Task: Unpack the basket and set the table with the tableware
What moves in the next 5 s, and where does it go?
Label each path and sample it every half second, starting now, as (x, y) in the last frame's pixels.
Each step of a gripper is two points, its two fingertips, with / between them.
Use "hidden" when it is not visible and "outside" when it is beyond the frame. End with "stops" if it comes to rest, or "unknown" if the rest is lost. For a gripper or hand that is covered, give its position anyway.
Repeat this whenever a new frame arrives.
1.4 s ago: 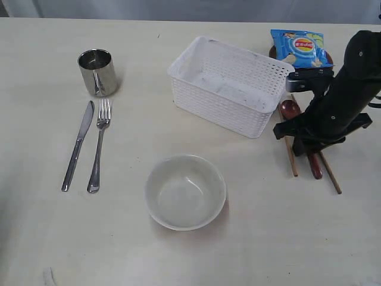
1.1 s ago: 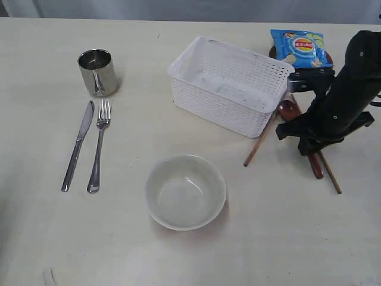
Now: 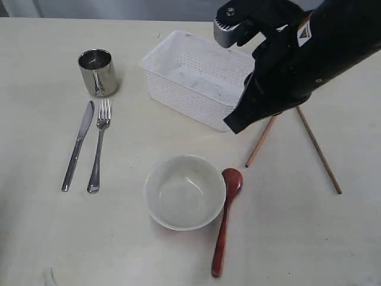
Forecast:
dark red wooden spoon: (226, 220) (223, 223) (221, 225) (219, 226) (219, 227) (220, 227) (220, 227) (246, 226) (251, 225) (251, 225) (256, 224)
white bowl: (185, 192) (181, 188) (178, 184) (174, 179) (171, 177) (167, 174) stops
robot's right gripper: (246, 107)/(246, 107) (268, 164)/(268, 164) (225, 241)/(225, 241) (194, 217)/(194, 217) (214, 218)/(214, 218) (193, 264)/(193, 264) (199, 268)/(199, 268) (241, 250)/(241, 250) (276, 198)/(276, 198) (253, 214)/(261, 209) (242, 220)/(259, 211)

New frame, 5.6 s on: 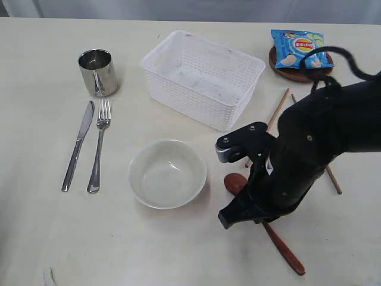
dark red wooden spoon: (263, 223) (254, 157) (201, 177) (189, 171) (188, 179) (188, 188) stops
robot's right gripper: (255, 218)/(261, 215) (245, 150)/(250, 146) (176, 169)/(180, 164) (180, 171)/(184, 166) (173, 182)/(191, 163) (175, 134)/(196, 112) (307, 103)/(322, 100) (307, 133)/(321, 131) (306, 137)/(319, 137) (301, 140)/(313, 139) (302, 136)/(314, 135)

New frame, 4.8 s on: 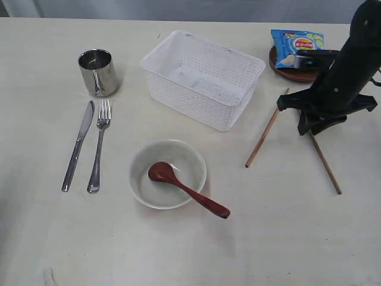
wooden chopstick: (316, 144) (315, 144) (317, 118) (230, 121) (177, 129) (175, 146) (173, 164) (174, 172) stops
robot's right gripper: (300, 134)/(312, 134) (303, 143)/(313, 141) (311, 115)/(314, 115) (225, 86)/(228, 84) (187, 147)/(188, 143) (171, 175)/(171, 172) (173, 173)/(173, 169) (175, 176)/(175, 168) (178, 153)/(181, 130) (266, 67)/(287, 56) (261, 120)/(280, 117)

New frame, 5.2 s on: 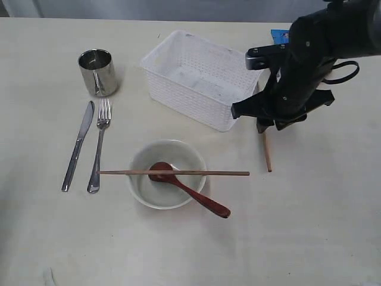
wooden chopstick: (264, 127) (261, 127) (246, 119) (183, 80) (178, 122) (172, 148) (174, 163) (169, 159) (169, 160) stops
white plastic basket: (202, 80) (194, 80) (188, 80) stops
robot's right gripper: (259, 128)/(279, 125) (258, 142)/(277, 139) (273, 140)/(276, 139) (222, 79)/(224, 76) (210, 131)/(210, 127) (199, 149)/(198, 145) (200, 162)/(200, 158) (198, 161)/(198, 158) (197, 162)/(197, 158) (199, 164)/(199, 160) (200, 164)/(200, 160)

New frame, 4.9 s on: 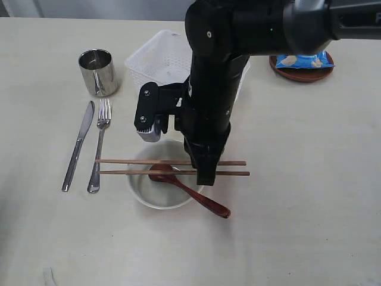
robot's right gripper: (198, 165)/(198, 161) (200, 163)/(200, 159) (198, 166)/(198, 160) (197, 171)/(198, 154) (212, 130)/(216, 115) (218, 147)/(223, 134) (219, 159)/(225, 146) (221, 166)/(227, 153) (228, 168)/(234, 155) (206, 143)/(214, 130) (120, 136)/(129, 120)

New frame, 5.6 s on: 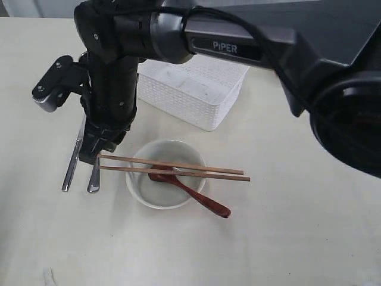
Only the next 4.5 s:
robot's right gripper: (105, 150)/(113, 135) (120, 159)/(127, 145) (120, 135)/(129, 119) (218, 100)/(218, 100) (277, 182)/(277, 182) (258, 188)/(258, 188) (252, 184)/(252, 184) (264, 200)/(264, 200) (249, 188)/(249, 188) (254, 179)/(254, 179)

